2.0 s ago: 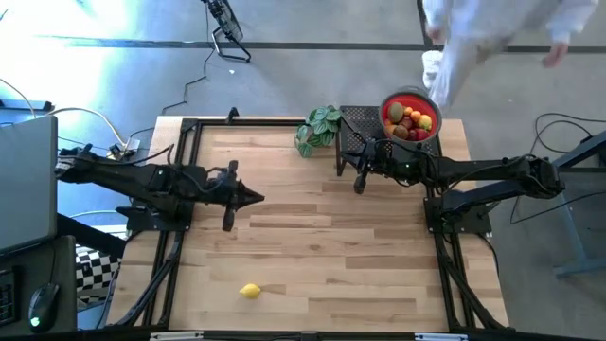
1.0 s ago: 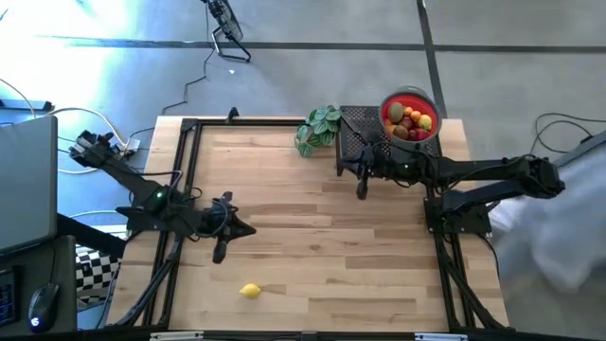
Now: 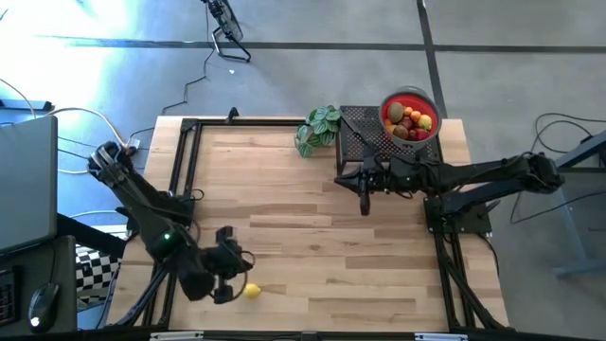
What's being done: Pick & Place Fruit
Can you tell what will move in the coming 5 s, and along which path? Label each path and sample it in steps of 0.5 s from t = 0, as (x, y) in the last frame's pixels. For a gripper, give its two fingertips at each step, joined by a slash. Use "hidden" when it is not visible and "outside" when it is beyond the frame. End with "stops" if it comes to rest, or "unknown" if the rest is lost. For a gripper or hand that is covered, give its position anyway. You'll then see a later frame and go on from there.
robot's left gripper: (253, 266)/(253, 266) (239, 279)/(239, 279) (237, 276)/(238, 285) (238, 269)/(240, 289) (240, 267)/(241, 288) (245, 271)/(247, 291) (248, 274)/(250, 293) (250, 281)/(252, 301) stops
robot's right gripper: (334, 180)/(334, 180) (334, 187)/(334, 187) (334, 187)/(334, 187) (334, 188)/(334, 188) (335, 189)/(335, 189) (335, 189)/(335, 189) (335, 189)/(335, 189) (336, 189)/(336, 189) (333, 193)/(333, 193) (324, 199)/(324, 199) (323, 199)/(323, 199)

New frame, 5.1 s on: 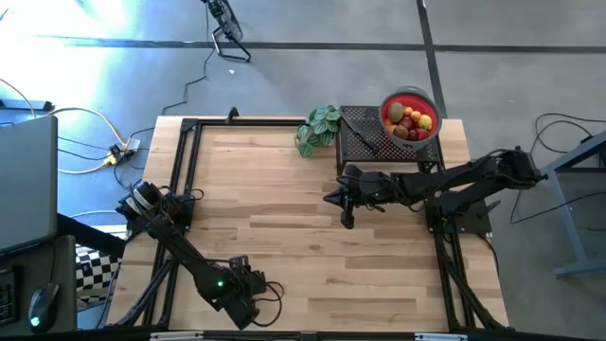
yellow lemon: hidden hidden hidden hidden hidden hidden (318, 167) (327, 142) (328, 136) stops
robot's left gripper: (252, 278)/(254, 297) (252, 281)/(253, 299) (251, 281)/(253, 299) (252, 283)/(253, 297) (253, 263)/(255, 276) (290, 213)/(292, 224) (325, 162)/(323, 171) (334, 131)/(333, 143) (334, 126)/(333, 139) (334, 127)/(333, 142) (334, 132)/(332, 146)
robot's right gripper: (323, 199)/(323, 199) (323, 199)/(323, 199) (323, 198)/(323, 198) (323, 198)/(323, 198) (325, 206)/(325, 206) (359, 207)/(359, 207) (367, 172)/(367, 172) (349, 152)/(349, 152) (346, 146)/(346, 146) (346, 148)/(352, 136) (327, 160)/(340, 137)

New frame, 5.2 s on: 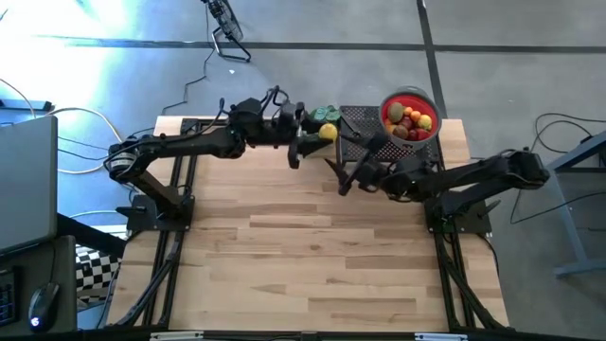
yellow lemon: (328, 133) (330, 123) (335, 122) (340, 124) (342, 130) (344, 133) (345, 134) (345, 134) (345, 135) (357, 125) (371, 111)
robot's left gripper: (334, 128)/(333, 140) (332, 119)/(334, 126) (344, 120)/(344, 126) (345, 121)/(346, 127) (348, 128)/(348, 135) (350, 133)/(351, 139) (351, 133)/(351, 140) (351, 134)/(351, 140) (351, 133)/(351, 141) (350, 129)/(347, 145) (336, 114)/(325, 134)
robot's right gripper: (325, 157)/(339, 135) (332, 144)/(350, 125) (331, 146)/(348, 126) (334, 141)/(352, 123) (333, 141)/(352, 123) (333, 142)/(352, 123) (335, 141)/(348, 126) (335, 140)/(348, 127) (335, 140)/(347, 128) (337, 137)/(349, 126) (352, 116)/(366, 107)

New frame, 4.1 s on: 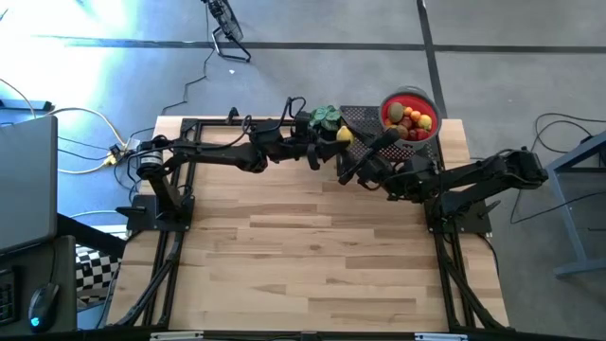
yellow lemon: (345, 135) (360, 122) (374, 108) (388, 99) (395, 102) (396, 103) hidden hidden hidden hidden (391, 124)
robot's left gripper: (351, 133)/(351, 142) (348, 126)/(344, 142) (334, 115)/(322, 135) (334, 119)/(322, 139) (334, 120)/(322, 139) (334, 120)/(322, 139) (334, 120)/(322, 139) (333, 133)/(326, 145) (332, 139)/(330, 142) (327, 139)/(327, 139) (320, 158)/(320, 158)
robot's right gripper: (336, 140)/(347, 128) (338, 136)/(351, 125) (354, 111)/(368, 103) (380, 97)/(394, 92) (386, 102)/(400, 99) (392, 100)/(409, 97) (392, 100)/(411, 96) (361, 119)/(372, 111) (347, 136)/(350, 132) (355, 153)/(355, 153) (365, 157)/(365, 157)

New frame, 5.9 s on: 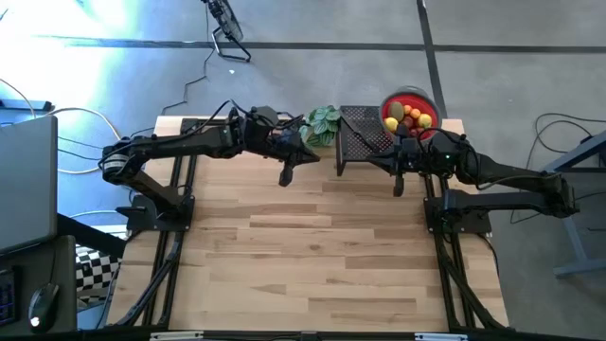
robot's left gripper: (320, 160)/(320, 160) (299, 166)/(299, 166) (256, 166)/(256, 166) (236, 173)/(236, 173) (230, 171)/(230, 171) (230, 173)/(230, 173) (231, 175)/(231, 175) (231, 175)/(231, 175) (231, 175)/(231, 175) (232, 177)/(232, 177) (235, 179)/(235, 179)
robot's right gripper: (365, 157)/(365, 157) (365, 158)/(365, 158) (366, 156)/(366, 156) (371, 139)/(371, 139) (374, 154)/(374, 154) (390, 164)/(390, 164) (413, 169)/(413, 169) (408, 171)/(408, 171) (403, 174)/(403, 174) (388, 177)/(388, 177) (382, 182)/(382, 182)

